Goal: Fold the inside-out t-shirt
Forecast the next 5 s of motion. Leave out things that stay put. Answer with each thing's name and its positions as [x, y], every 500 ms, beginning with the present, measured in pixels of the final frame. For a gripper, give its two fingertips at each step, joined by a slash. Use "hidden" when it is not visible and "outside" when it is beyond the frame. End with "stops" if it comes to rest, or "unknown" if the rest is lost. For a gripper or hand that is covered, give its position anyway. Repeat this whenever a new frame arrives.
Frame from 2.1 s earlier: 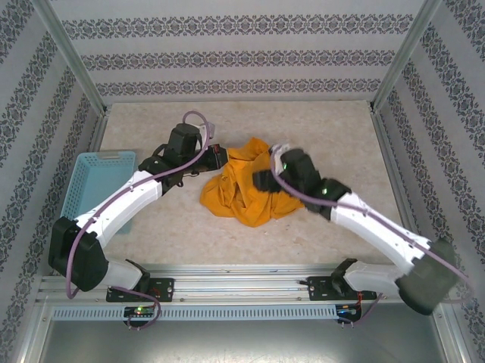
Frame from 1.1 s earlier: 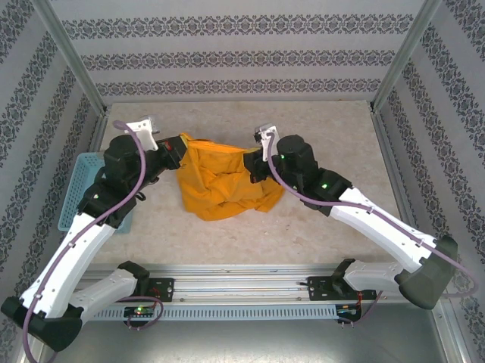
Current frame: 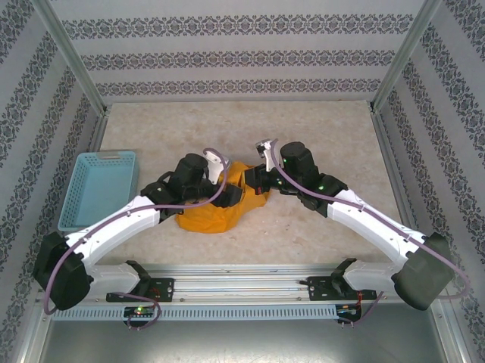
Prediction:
orange t-shirt: [220, 198] [224, 195] [221, 186] [230, 183] [238, 182] [240, 194] [240, 199] [240, 200] [241, 197] [243, 196] [245, 194]
robot's left gripper: [224, 180]/[241, 190] [232, 174]/[232, 174] [235, 150]/[235, 150] [230, 149]/[230, 149] [209, 149]/[209, 149] [222, 170]/[222, 170] [226, 175]/[226, 175] [227, 173]/[227, 173] [225, 167]/[225, 167] [215, 173]/[229, 175] [232, 191]/[251, 199]
robot's right gripper: [242, 174]/[242, 174] [252, 164]/[254, 164] [242, 199]/[259, 195] [239, 185]/[240, 185] [269, 161]/[269, 161] [254, 194]/[266, 189] [237, 184]/[245, 181] [232, 186]/[243, 180] [242, 171]/[242, 171] [254, 169]/[255, 169] [265, 165]/[266, 165]

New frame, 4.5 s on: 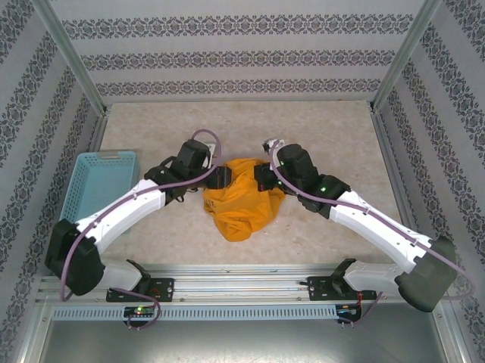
orange t-shirt: [243, 196] [245, 194] [248, 194] [248, 193] [247, 194] [246, 195] [248, 194] [246, 195] [246, 192] [244, 186] [243, 186]
robot's left gripper: [214, 174]/[229, 175] [233, 191]/[251, 199] [233, 189]/[233, 189] [227, 161]/[229, 162] [240, 201]/[257, 212] [248, 187]/[255, 190] [247, 200]/[247, 200] [253, 189]/[275, 201] [253, 180]/[253, 180] [237, 169]/[237, 169] [235, 155]/[244, 159]
robot's right gripper: [255, 168]/[255, 168] [265, 165]/[266, 165] [286, 166]/[287, 166] [288, 163]/[289, 163] [272, 165]/[272, 165] [267, 166]/[267, 166] [300, 162]/[300, 162] [276, 169]/[277, 169] [297, 166]/[297, 166] [302, 170]/[302, 170] [292, 165]/[292, 165]

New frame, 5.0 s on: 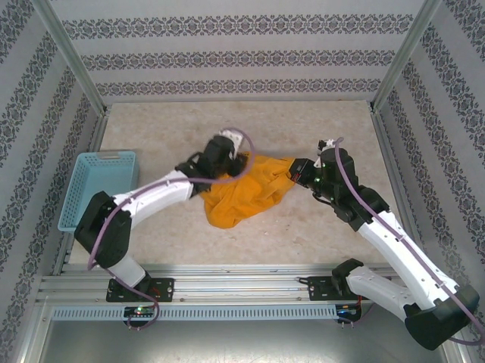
robot's left gripper: [235, 154]/[243, 157] [251, 185]/[273, 196] [265, 183]/[268, 184] [268, 189]/[269, 189] [269, 195]/[270, 195] [272, 193]/[273, 193] [273, 194]/[274, 194] [269, 195]/[274, 198] [267, 197]/[268, 198] [266, 199]/[267, 199] [278, 210]/[278, 211]
robot's right gripper: [292, 165]/[292, 165] [277, 170]/[277, 170] [282, 173]/[282, 173] [292, 175]/[292, 176] [283, 175]/[293, 179] [277, 188]/[285, 189] [278, 182]/[286, 184] [284, 179]/[285, 179] [290, 179]/[290, 179] [301, 200]/[305, 202] [298, 212]/[306, 213]

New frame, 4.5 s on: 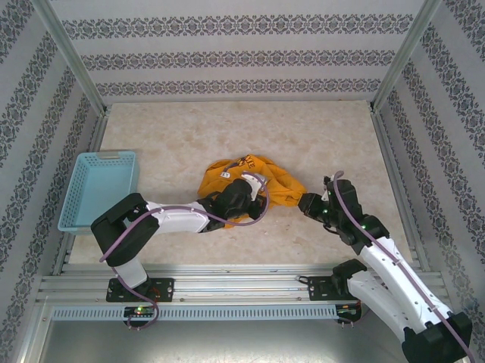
robot's left gripper: [266, 199]/[267, 199] [278, 211]/[278, 211] [277, 212]/[277, 212] [275, 214]/[275, 214] [274, 216]/[274, 216] [269, 216]/[271, 217] [264, 214]/[274, 224] [279, 207]/[290, 218] [284, 213]/[284, 213] [287, 205]/[287, 205] [288, 206]/[288, 206]
robot's right gripper: [301, 200]/[305, 202] [298, 212]/[306, 213] [295, 217]/[300, 218] [289, 199]/[296, 201] [288, 201]/[292, 201] [291, 193]/[292, 193] [298, 213]/[298, 213] [298, 220]/[299, 221] [299, 220]/[299, 220] [302, 222]/[307, 225] [293, 215]/[299, 217]

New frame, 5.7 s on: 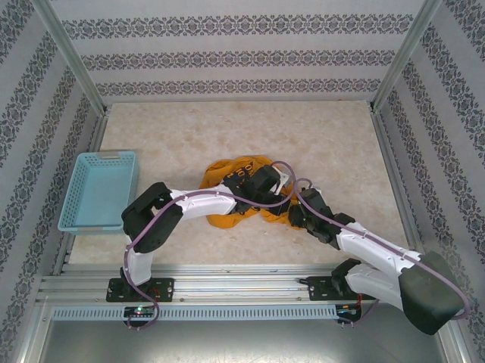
robot's left gripper: [287, 204]/[287, 204] [278, 193]/[285, 196] [272, 205]/[282, 213] [272, 194]/[279, 198] [285, 206]/[285, 206] [285, 201]/[285, 201] [284, 200]/[284, 200] [284, 201]/[285, 201] [285, 202]/[285, 202] [284, 203]/[284, 203] [279, 205]/[280, 205]
robot's right gripper: [293, 212]/[298, 213] [298, 203]/[299, 204] [292, 201]/[292, 201] [288, 200]/[288, 200] [302, 198]/[302, 198] [306, 194]/[313, 198] [288, 206]/[294, 208] [298, 202]/[305, 205] [290, 194]/[298, 197] stops

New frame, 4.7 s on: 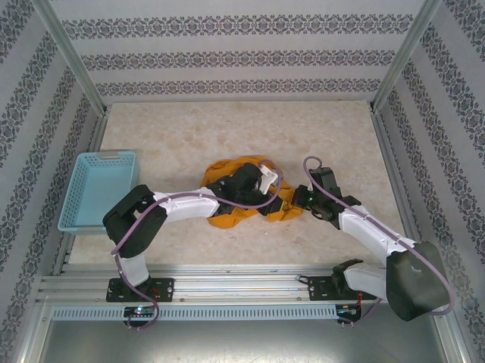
orange t-shirt: [249, 191] [248, 191] [247, 191] [246, 191] [246, 191] [246, 191] [246, 191] [247, 192] [251, 195] [240, 199] [226, 202]
robot's left gripper: [283, 204]/[283, 204] [281, 204]/[281, 204] [278, 206]/[279, 206] [277, 202]/[277, 202] [278, 202]/[278, 202] [278, 204]/[278, 204] [279, 203]/[279, 203] [278, 204]/[278, 204] [262, 175]/[279, 183] [219, 174]/[237, 177] [196, 181]/[215, 181]
robot's right gripper: [296, 195]/[296, 195] [288, 198]/[293, 201] [281, 203]/[286, 208] [278, 199]/[282, 204] [279, 194]/[282, 200] [279, 197]/[282, 202] [280, 198]/[283, 202] [281, 201]/[281, 201] [298, 213]/[299, 213] [304, 213]/[304, 213] [279, 222]/[279, 223]

